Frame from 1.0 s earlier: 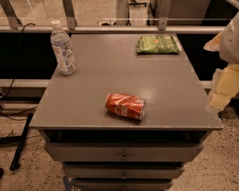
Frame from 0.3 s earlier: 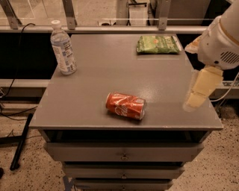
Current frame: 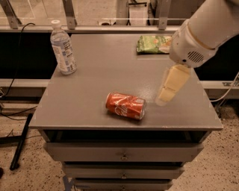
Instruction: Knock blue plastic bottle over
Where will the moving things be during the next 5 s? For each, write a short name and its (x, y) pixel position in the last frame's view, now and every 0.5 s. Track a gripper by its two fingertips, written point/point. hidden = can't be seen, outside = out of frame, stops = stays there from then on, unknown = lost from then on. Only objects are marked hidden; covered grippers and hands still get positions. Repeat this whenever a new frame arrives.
robot gripper: (160, 103)/(159, 49) (135, 98)/(136, 48) (122, 95)/(124, 47) (111, 91)/(115, 45) (99, 85)/(105, 41) (88, 78)/(97, 37) (76, 71)/(88, 33) (69, 68)/(82, 32) (61, 65)/(76, 30) (52, 63)/(67, 34) (49, 59)/(56, 43)

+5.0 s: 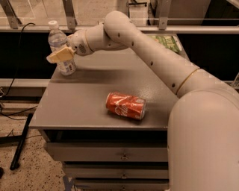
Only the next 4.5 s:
clear plastic bottle with blue label: (61, 51) (69, 49) (83, 44) (98, 40) (108, 40) (108, 48) (104, 54) (100, 57) (97, 60) (100, 62)
robot gripper: (49, 59)/(56, 43) (58, 57)/(64, 42) (73, 52)/(78, 38) (90, 50)/(93, 35) (102, 50)/(103, 37) (105, 59)/(106, 44) (102, 66)/(103, 51) (101, 71)/(102, 50) (100, 76)/(101, 48) (102, 77)/(103, 48)

